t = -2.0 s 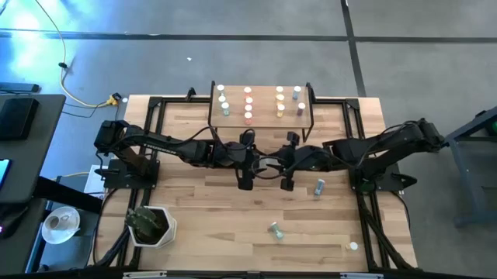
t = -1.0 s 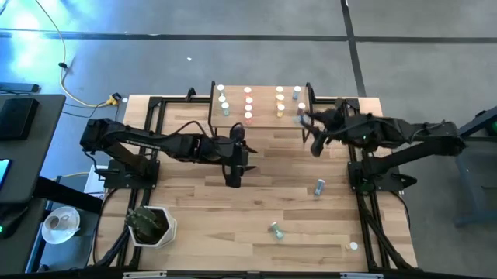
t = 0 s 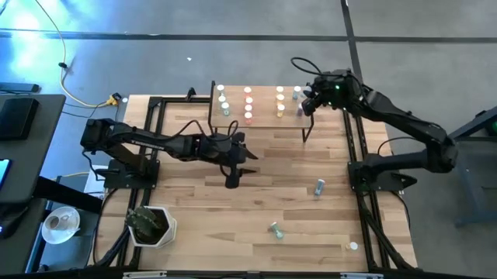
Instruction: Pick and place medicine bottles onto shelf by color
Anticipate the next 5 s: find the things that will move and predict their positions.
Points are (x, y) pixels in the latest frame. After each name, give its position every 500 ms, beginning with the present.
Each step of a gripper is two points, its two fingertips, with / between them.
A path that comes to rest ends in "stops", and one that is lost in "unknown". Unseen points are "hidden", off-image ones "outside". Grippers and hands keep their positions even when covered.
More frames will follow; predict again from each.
robot's right gripper: (303, 92)/(308, 88) (302, 95)/(306, 91) (303, 95)/(306, 90) (300, 97)/(303, 93) (298, 100)/(301, 95) (299, 100)/(302, 96) (299, 100)/(302, 96) (299, 101)/(302, 96) (298, 99)/(302, 94) (299, 98)/(302, 92) (298, 87)/(302, 82)

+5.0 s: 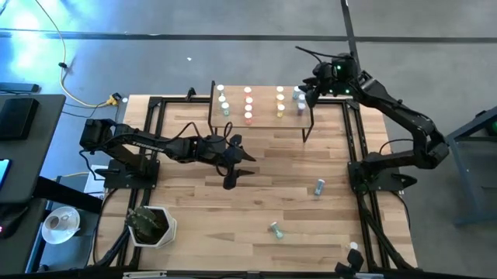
robot's right gripper: (298, 87)/(302, 82) (296, 76)/(301, 70) (290, 88)/(293, 82) (289, 91)/(292, 84) (290, 91)/(293, 85) (293, 92)/(297, 86) (295, 91)/(299, 84) (297, 92)/(301, 86) (297, 90)/(301, 84) (308, 87)/(312, 80) (312, 97)/(316, 92)

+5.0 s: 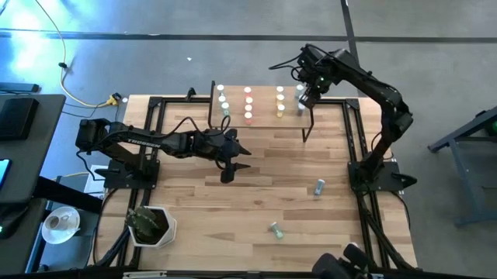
robot's left gripper: (251, 155)/(250, 166) (251, 155)/(250, 166) (251, 155)/(250, 166) (251, 155)/(250, 166) (251, 155)/(250, 166) (238, 151)/(238, 163) (235, 164)/(234, 176) (230, 173)/(230, 185) stops
robot's right gripper: (312, 97)/(316, 92) (309, 97)/(314, 92) (308, 96)/(313, 91) (307, 97)/(311, 92) (307, 94)/(311, 89) (314, 95)/(320, 90) (315, 127)/(320, 122) (294, 155)/(298, 150) (275, 181)/(277, 173) (279, 205)/(282, 199) (275, 217)/(277, 210)

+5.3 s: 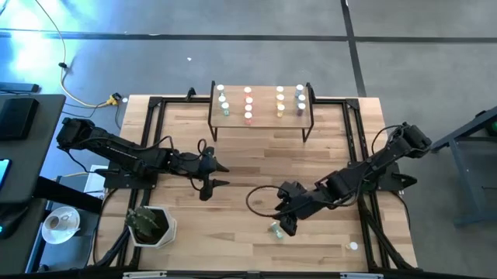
green bottle with white cap: (276, 231) hidden hidden hidden hidden hidden hidden hidden (231, 176) (225, 168) (222, 162)
robot's left gripper: (229, 172)/(229, 183) (229, 172)/(229, 183) (229, 172)/(229, 183) (229, 172)/(229, 183) (229, 172)/(229, 183) (229, 172)/(229, 183) (228, 169)/(228, 181) (219, 172)/(216, 183) (220, 163)/(218, 175) (220, 160)/(218, 170) (220, 155)/(220, 166)
robot's right gripper: (273, 217)/(275, 210) (277, 223)/(281, 215) (275, 226)/(279, 219) (274, 231)/(279, 225) (275, 235)/(280, 229) (278, 236)/(281, 231) (273, 229)/(275, 226) (248, 210)/(249, 206) (234, 182)/(235, 178) (226, 172)/(226, 168) (224, 168)/(224, 164)

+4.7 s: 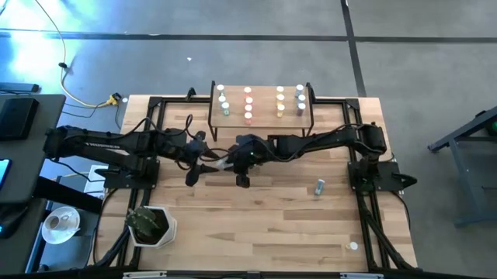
green bottle with white cap: (223, 164) (221, 162) (222, 163) (222, 163) (222, 163) (221, 158) (218, 133) (218, 113) (223, 112) stops
robot's left gripper: (220, 159)/(219, 170) (222, 156)/(221, 167) (224, 157)/(223, 168) (223, 159)/(223, 166) (223, 161)/(223, 167) (223, 160)/(222, 166) (217, 128)/(218, 134) (216, 108)/(218, 114) (221, 109)/(222, 114) (222, 112)/(223, 117) (223, 113)/(224, 118)
robot's right gripper: (225, 169)/(225, 165) (223, 168)/(223, 164) (224, 168)/(224, 164) (224, 168)/(224, 164) (224, 168)/(224, 164) (227, 169)/(227, 160) (237, 144)/(238, 135) (245, 129)/(247, 120) stops

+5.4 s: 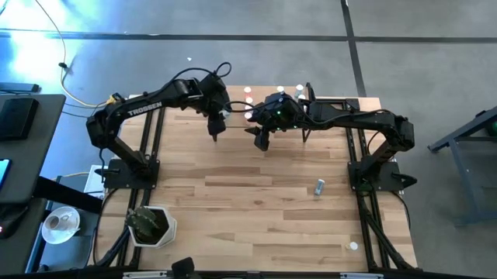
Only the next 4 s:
robot's left gripper: (223, 113)/(224, 119) (222, 112)/(224, 120) (219, 107)/(221, 115) (224, 101)/(226, 109) (225, 88)/(228, 97) (229, 85)/(231, 94) (232, 94)/(234, 102) stops

